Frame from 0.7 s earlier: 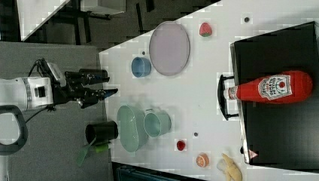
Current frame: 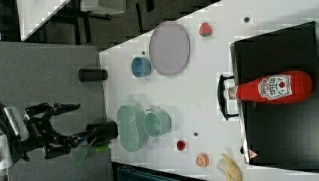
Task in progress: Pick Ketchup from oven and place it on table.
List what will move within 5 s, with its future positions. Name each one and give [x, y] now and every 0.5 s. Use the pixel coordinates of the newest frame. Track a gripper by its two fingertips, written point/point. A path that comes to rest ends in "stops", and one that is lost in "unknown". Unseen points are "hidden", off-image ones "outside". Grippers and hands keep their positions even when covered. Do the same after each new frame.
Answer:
red ketchup bottle: [273, 88] [273, 88] [273, 88] [273, 88] [275, 89] [276, 90] [276, 90] [240, 87] [180, 81] [124, 76] [144, 85]
black robot gripper: [80, 106]/[95, 131] [139, 96]/[151, 125] [198, 85]/[207, 120] [251, 76]/[257, 115] [259, 76]/[264, 112] [268, 76]/[270, 109] [274, 75]/[275, 106] [236, 74]/[240, 101] [175, 70]/[185, 92] [119, 67]/[133, 83] [140, 77]/[154, 92]

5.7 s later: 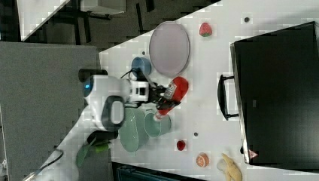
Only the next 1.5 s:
red ketchup bottle: [172, 96] [178, 99] [184, 102] [187, 103]
black robot gripper: [169, 90]/[181, 103] [152, 86]/[163, 101] [134, 83]/[145, 99] [124, 81]/[136, 99]

